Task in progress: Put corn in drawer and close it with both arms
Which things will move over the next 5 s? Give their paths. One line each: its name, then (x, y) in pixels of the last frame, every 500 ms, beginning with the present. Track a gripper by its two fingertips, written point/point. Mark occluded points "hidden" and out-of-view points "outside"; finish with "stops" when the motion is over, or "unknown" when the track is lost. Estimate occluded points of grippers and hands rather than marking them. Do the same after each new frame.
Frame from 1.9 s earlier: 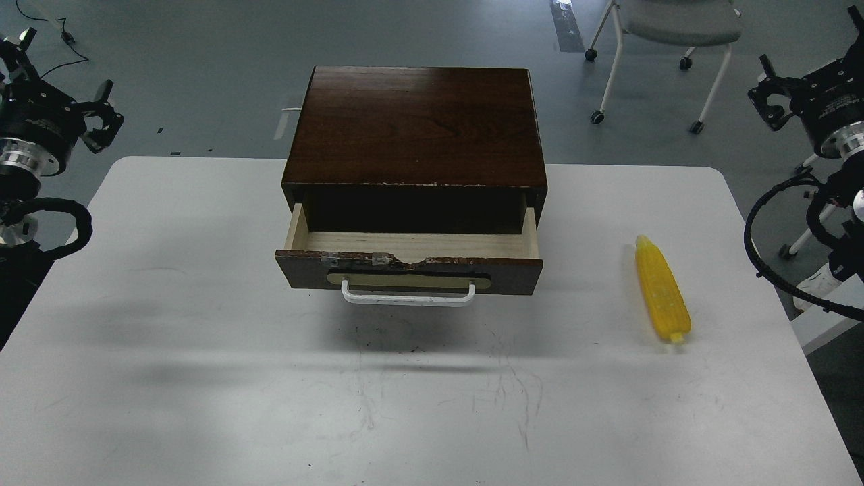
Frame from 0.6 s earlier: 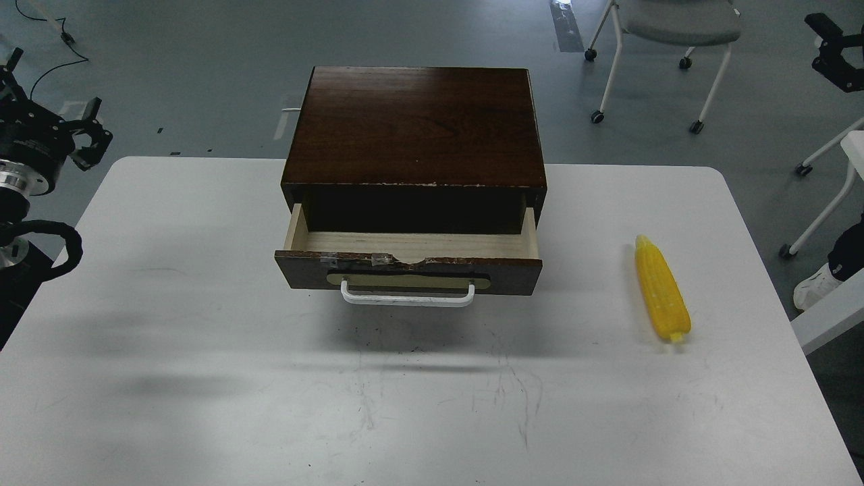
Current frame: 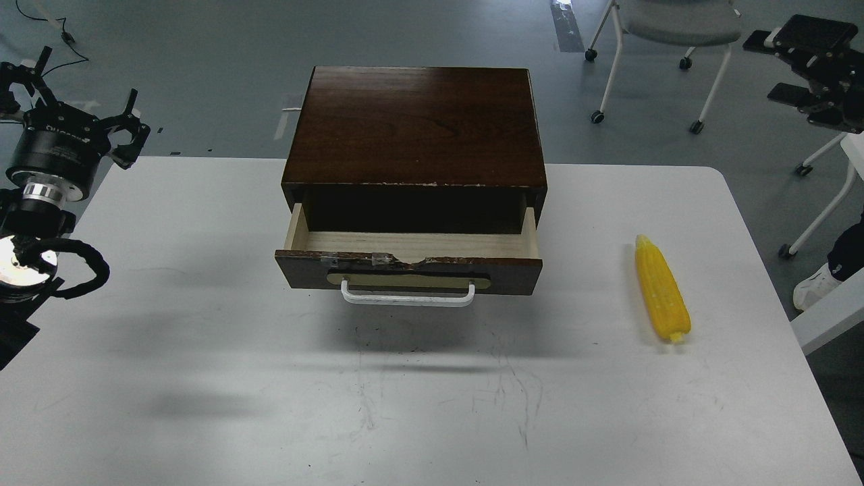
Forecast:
yellow corn cob: (663, 289) (663, 289) (663, 289) (658, 272) (630, 178) (603, 85) (425, 152) (394, 200) (388, 217) (384, 226) (383, 228)
robot's left gripper: (35, 60)/(114, 96) (7, 76)/(86, 113) (4, 77)/(84, 113) outside/(74, 115) outside/(68, 110) outside/(77, 118) outside/(76, 116) outside/(51, 109) outside/(40, 106) outside/(39, 103) outside
robot's right gripper: (725, 64)/(755, 104) (668, 220)/(724, 221) (644, 262)/(697, 259) (632, 278)/(653, 277) (654, 235)/(654, 235) (545, 68)/(545, 68) (386, 164)/(386, 164) (380, 206)/(380, 206) (367, 241)/(382, 201) (355, 235)/(373, 189) (270, 63)/(334, 48)

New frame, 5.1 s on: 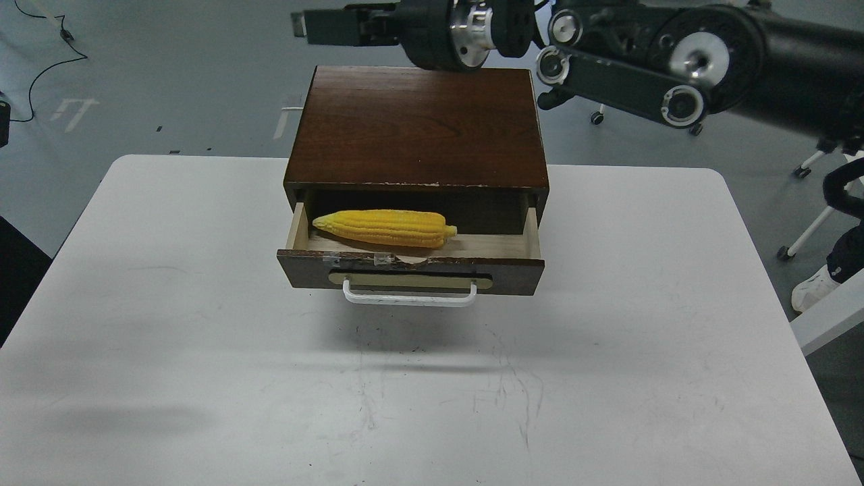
robot's left gripper: outside outside (329, 55)/(329, 55) (434, 231)/(434, 231) (446, 318)/(446, 318) (419, 313)/(419, 313) (417, 311)/(417, 311) (416, 312)/(416, 312) (411, 308)/(411, 308) (406, 297)/(406, 297) (413, 286)/(413, 286)
robot's right gripper: outside/(388, 8) outside outside/(759, 18) (815, 68)/(743, 100) (814, 78)/(744, 109) (833, 92)/(761, 122) (840, 83)/(767, 113) (833, 84)/(760, 113) stops

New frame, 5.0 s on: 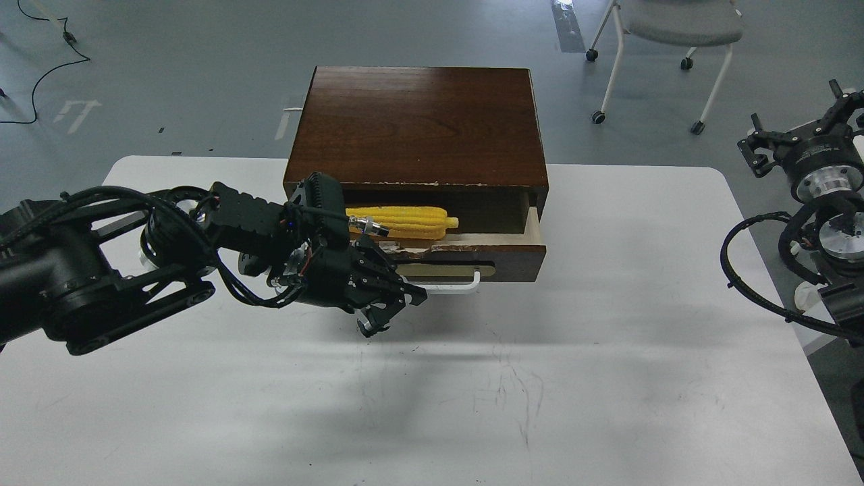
wooden drawer with white handle: (414, 243) (412, 236) (412, 234) (412, 232) (412, 231) (413, 226) (413, 222) (413, 216) stops
robot's left gripper: (413, 287)/(413, 287) (408, 284)/(408, 284) (407, 277)/(407, 277) (404, 273)/(404, 273) (402, 272)/(402, 272) (407, 268)/(407, 268) (402, 262)/(402, 262) (394, 247)/(394, 247) (396, 238)/(396, 238) (398, 239)/(398, 239) (413, 229)/(399, 204)

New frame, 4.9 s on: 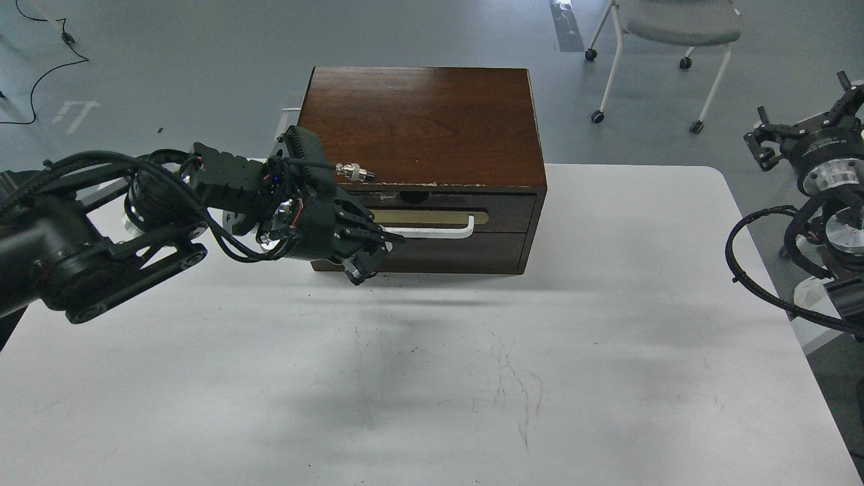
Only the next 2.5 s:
robot's left gripper: (396, 244)/(396, 244) outside outside outside outside/(28, 79) outside/(49, 115)
robot's right gripper: (837, 77)/(764, 108) (803, 56)/(733, 92) (810, 53)/(738, 90) (807, 32)/(732, 68) (771, 44)/(700, 75) (764, 53)/(694, 84)

